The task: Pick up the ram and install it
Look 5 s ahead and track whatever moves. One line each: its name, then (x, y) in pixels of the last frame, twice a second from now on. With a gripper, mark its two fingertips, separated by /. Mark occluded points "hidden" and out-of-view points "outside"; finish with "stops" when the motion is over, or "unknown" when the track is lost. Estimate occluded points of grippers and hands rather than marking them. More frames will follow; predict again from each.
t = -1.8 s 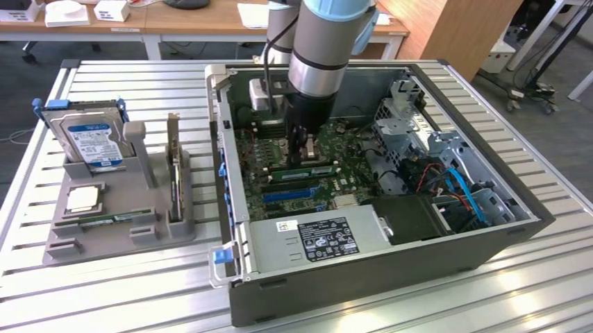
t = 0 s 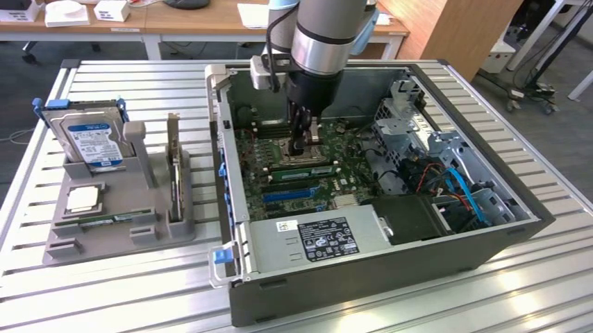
gripper: (295, 153)/(295, 153) (297, 153)/(297, 153) (304, 152)/(305, 152) (312, 151)/(312, 152) stops

